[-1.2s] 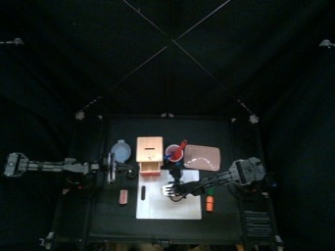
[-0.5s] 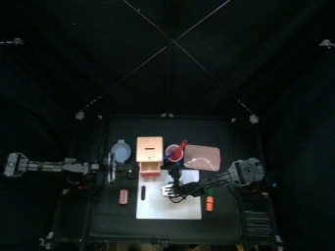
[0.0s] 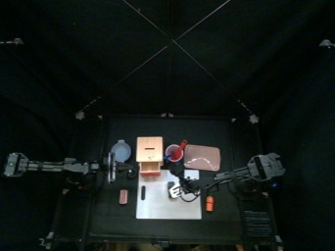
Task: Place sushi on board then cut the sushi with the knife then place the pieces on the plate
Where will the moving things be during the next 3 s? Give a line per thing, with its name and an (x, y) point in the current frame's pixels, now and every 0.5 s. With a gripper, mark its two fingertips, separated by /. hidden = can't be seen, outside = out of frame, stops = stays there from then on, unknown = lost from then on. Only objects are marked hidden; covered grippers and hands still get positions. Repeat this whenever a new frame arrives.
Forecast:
robot's left gripper: (130, 167)/(130, 167) (131, 165)/(131, 165) (130, 163)/(130, 163) (130, 160)/(130, 160) (130, 158)/(130, 158) stops
robot's right gripper: (170, 192)/(180, 186) (176, 191)/(181, 181) (181, 187)/(181, 175) (188, 157)/(193, 148) (184, 149)/(189, 142) (179, 144)/(185, 138) (179, 145)/(184, 139)

